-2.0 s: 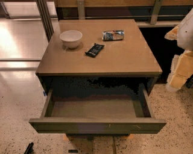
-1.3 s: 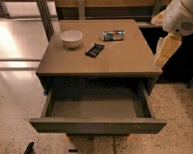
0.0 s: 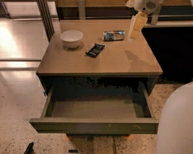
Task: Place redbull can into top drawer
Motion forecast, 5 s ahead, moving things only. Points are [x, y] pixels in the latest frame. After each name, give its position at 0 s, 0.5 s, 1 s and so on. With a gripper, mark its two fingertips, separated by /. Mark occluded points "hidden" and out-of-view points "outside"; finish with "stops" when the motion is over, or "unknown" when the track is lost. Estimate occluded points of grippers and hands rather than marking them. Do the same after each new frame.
blue and silver Red Bull can: [113, 35] [113, 35] [114, 38] [115, 42] [115, 44] stops
robot gripper: [130, 41]/[126, 5] [131, 43]/[129, 7] [131, 44]/[131, 10] [130, 45]/[131, 12] [129, 45]/[129, 12] [122, 47]/[120, 16] [113, 50]/[109, 21] [109, 52]/[105, 24] [111, 54]/[109, 26] [111, 54]/[110, 27] [110, 53]/[109, 31]

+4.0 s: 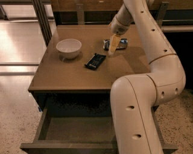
blue and silver Red Bull can: [115, 44] [115, 44] [115, 44] [115, 44] [114, 44] [114, 45] [116, 43] [122, 38] [133, 28] [125, 38] [123, 43]
robot gripper: [111, 54]/[109, 26] [111, 54]/[110, 27] [110, 53]/[109, 31] [109, 51]/[108, 35] [107, 49]/[106, 39] [107, 51]/[106, 40] [109, 49]/[108, 38] [114, 44]/[113, 32] [122, 33]/[122, 20] [113, 43]/[117, 27] [110, 48]/[114, 31]

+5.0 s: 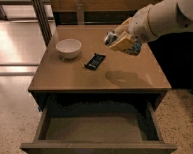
blue and silver Red Bull can: [123, 43] [120, 54] [123, 71] [128, 89] [131, 100] [132, 108] [131, 113] [130, 118] [130, 120] stops
robot gripper: [110, 48]/[114, 31] [106, 58]/[114, 40] [109, 73]/[118, 56] [114, 89]/[124, 74] [117, 99]/[128, 86] [119, 106]/[130, 94] [118, 110]/[129, 100] [118, 115]/[128, 106] [118, 116]/[128, 106] [118, 115]/[130, 105] [118, 114]/[132, 103]

